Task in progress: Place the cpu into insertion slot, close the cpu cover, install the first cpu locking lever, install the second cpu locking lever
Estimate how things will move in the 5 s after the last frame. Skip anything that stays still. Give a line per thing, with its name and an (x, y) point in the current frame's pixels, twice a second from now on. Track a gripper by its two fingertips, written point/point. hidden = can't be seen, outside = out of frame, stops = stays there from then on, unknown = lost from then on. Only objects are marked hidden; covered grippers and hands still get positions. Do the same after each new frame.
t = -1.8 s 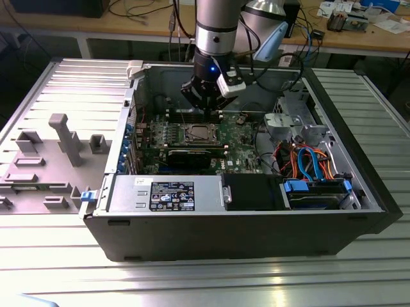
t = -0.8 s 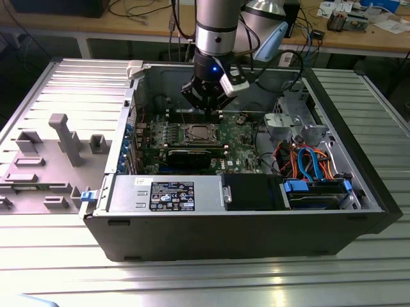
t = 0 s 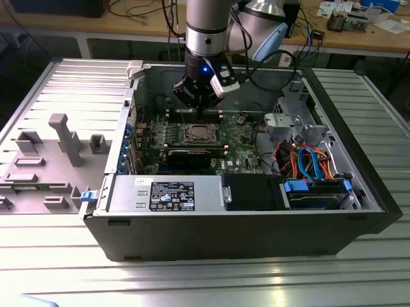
metal CPU locking lever: (182, 114) (182, 114) (182, 114) (182, 114) (182, 114) (182, 114) (184, 114) (188, 114) (193, 116) (197, 118) (198, 119)
gripper: (198, 119)/(197, 119) (190, 119)/(190, 119) (181, 118)/(181, 118) (175, 116)/(175, 116) (174, 113)/(173, 113) (174, 110)/(173, 110) (177, 109)/(177, 109) (184, 108)/(184, 108) (190, 110)/(190, 110) (197, 113)/(196, 113) (197, 116)/(197, 116)

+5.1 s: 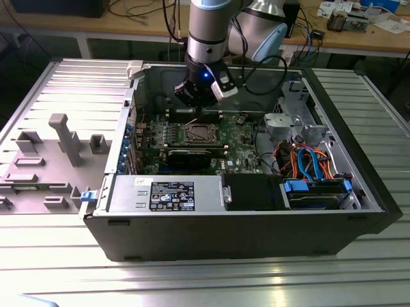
gripper: (197, 116)/(197, 116) (199, 118)/(199, 118) (202, 121)/(201, 121) (203, 123)/(203, 123) (203, 124)/(203, 124) (205, 125)/(205, 125) (205, 124)/(205, 124) (205, 123)/(205, 123) (206, 121)/(205, 121) (206, 123)/(206, 124) (206, 128)/(206, 128)

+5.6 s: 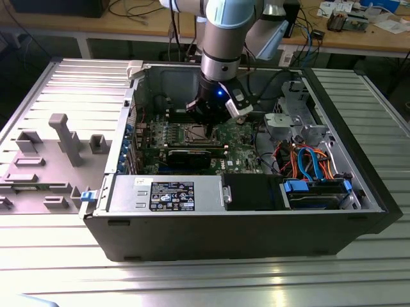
gripper: (208, 134)/(208, 134) (209, 131)/(209, 131) (209, 136)/(209, 136) (208, 138)/(208, 138) (204, 139)/(204, 139) (199, 142)/(199, 142) (194, 142)/(194, 142) (187, 143)/(186, 143) (183, 143)/(183, 143) stops

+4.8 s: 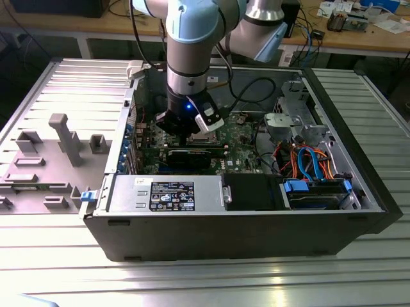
gripper: (183, 143)/(183, 143) (183, 142)/(183, 142) (183, 140)/(182, 140) (183, 140)/(183, 140) (183, 136)/(183, 136) (183, 131)/(183, 131) (183, 125)/(183, 125) (183, 122)/(183, 122) (184, 123)/(184, 123) (189, 126)/(189, 126) (189, 131)/(189, 131)

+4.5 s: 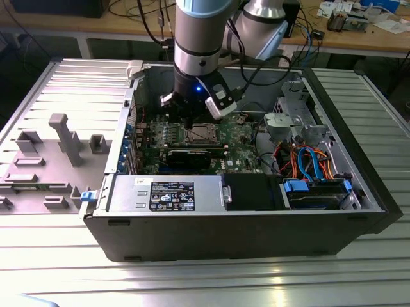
gripper: (189, 126)/(189, 126) (189, 131)/(189, 131) (189, 134)/(189, 134) (188, 137)/(188, 137) (186, 140)/(185, 140) (184, 143)/(184, 143) stops

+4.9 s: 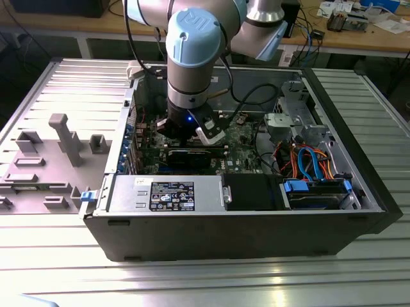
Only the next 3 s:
gripper: (183, 144)/(183, 144) (184, 139)/(184, 139) (187, 136)/(187, 136) (188, 134)/(188, 134) (190, 136)/(190, 136) (193, 135)/(193, 135) (194, 132)/(193, 132)

